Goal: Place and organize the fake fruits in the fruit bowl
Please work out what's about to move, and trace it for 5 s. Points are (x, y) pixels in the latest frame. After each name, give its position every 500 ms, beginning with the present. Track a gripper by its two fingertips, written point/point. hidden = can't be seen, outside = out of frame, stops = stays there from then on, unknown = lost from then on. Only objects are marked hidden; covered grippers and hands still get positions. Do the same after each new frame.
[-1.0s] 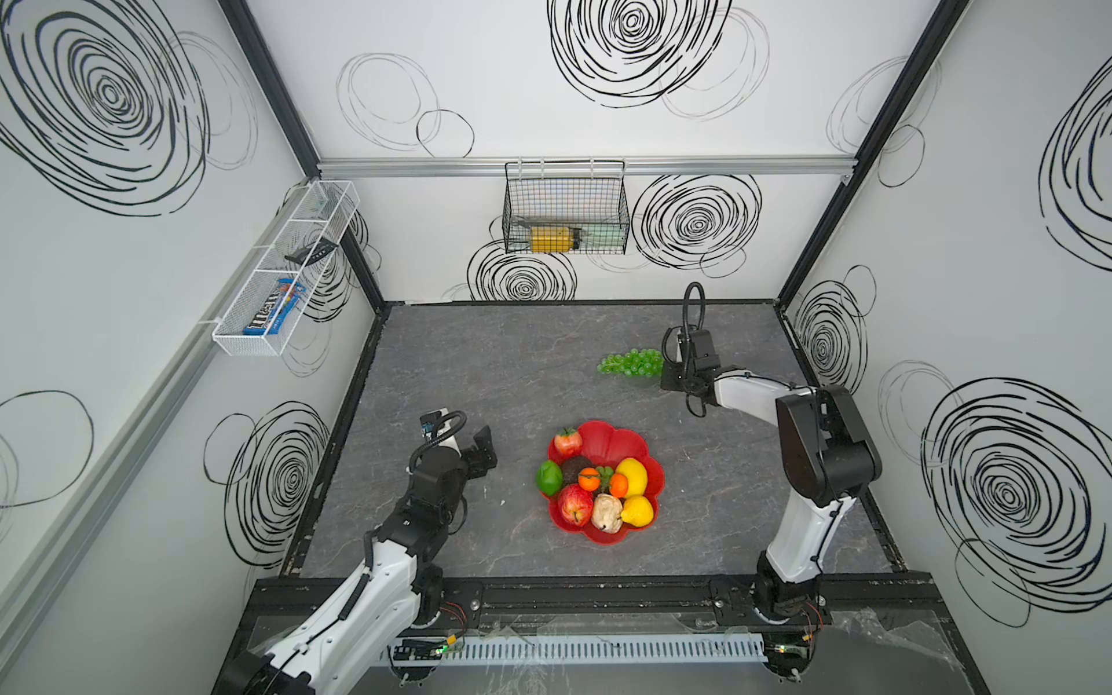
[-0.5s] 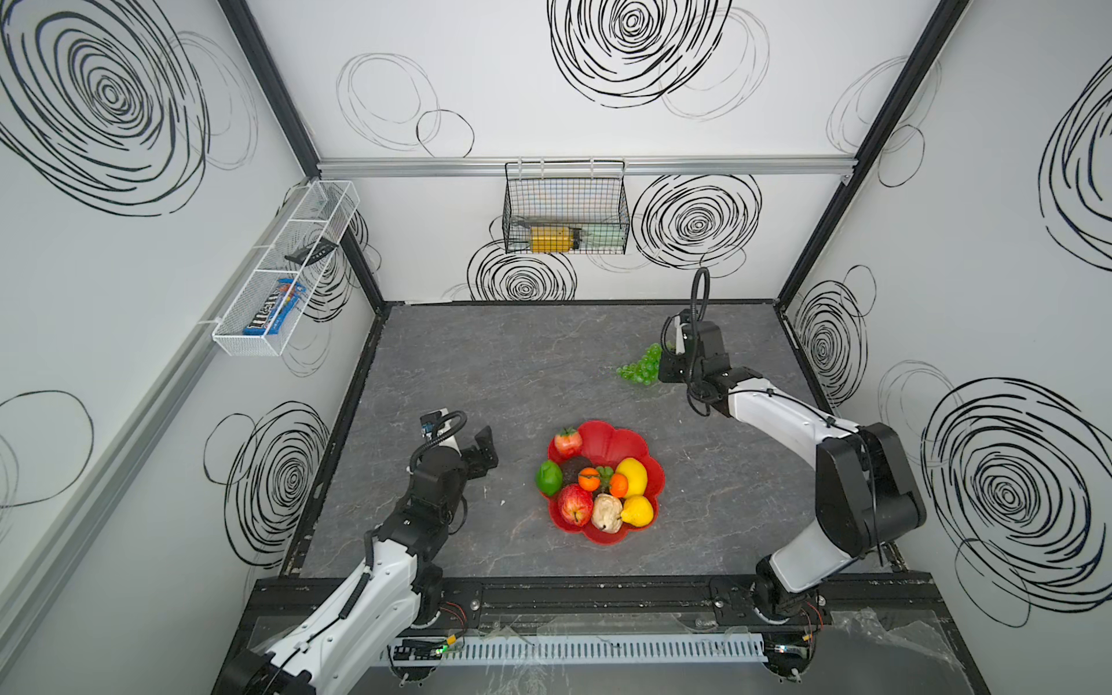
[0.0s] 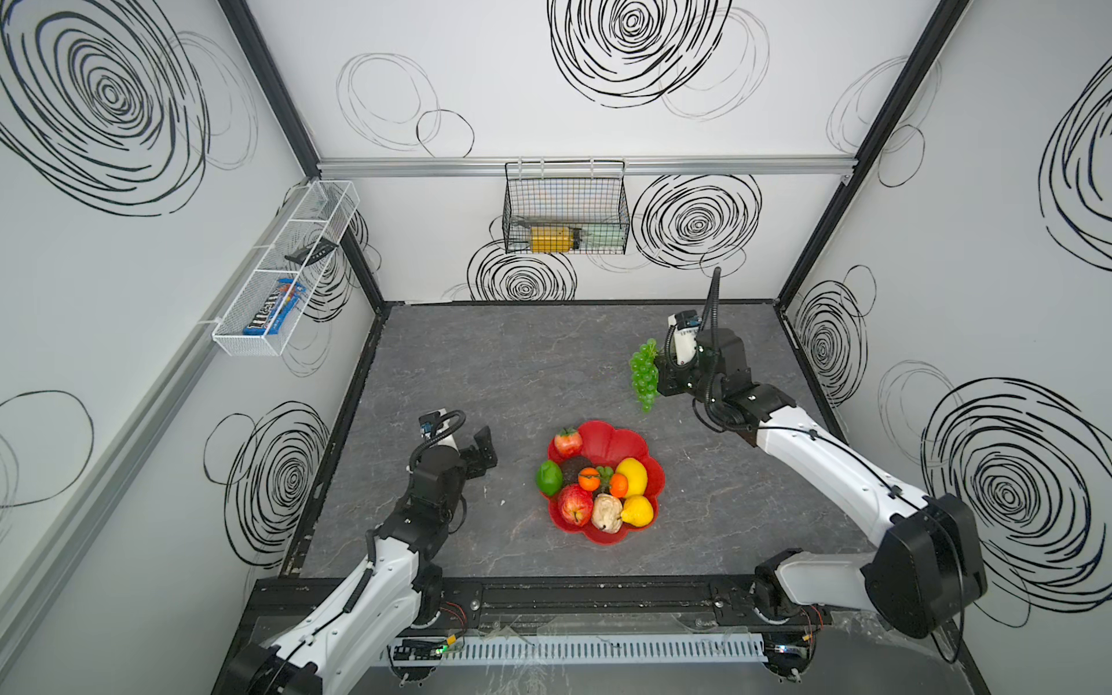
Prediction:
green grape bunch: (646, 372) (627, 384) (607, 400) (595, 415) (597, 425) (608, 433) (615, 439) stops
robot's left gripper: (448, 440)/(487, 429) (446, 441)/(484, 429) (447, 440)/(484, 428) (448, 440)/(485, 428) (448, 441)/(485, 429) (448, 441)/(485, 429) (449, 441)/(486, 429) (450, 440)/(486, 428) (450, 440)/(486, 428) (449, 440)/(486, 427) (437, 407)/(475, 392)
robot's right gripper: (658, 358)/(658, 358) (640, 371)/(640, 371) (611, 388)/(611, 388) (600, 403)/(600, 403) (609, 417)/(609, 417) (624, 425)/(624, 425) (639, 445)/(640, 445) (636, 455)/(637, 455) (634, 455)/(649, 453) (641, 440)/(676, 434) (713, 376)/(754, 386)

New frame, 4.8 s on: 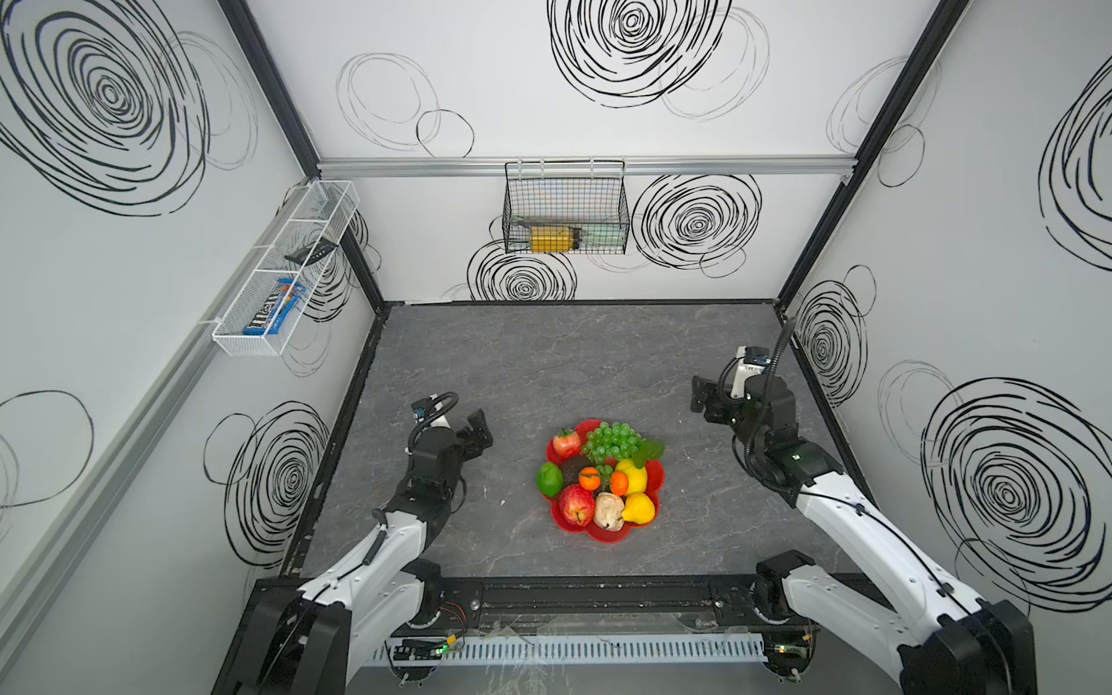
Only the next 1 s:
robot's left gripper: (444, 426)/(480, 411) (413, 399)/(455, 384) (421, 402)/(463, 395)
robot's right gripper: (698, 378)/(738, 385) (722, 394)/(763, 403) (722, 402)/(763, 407)

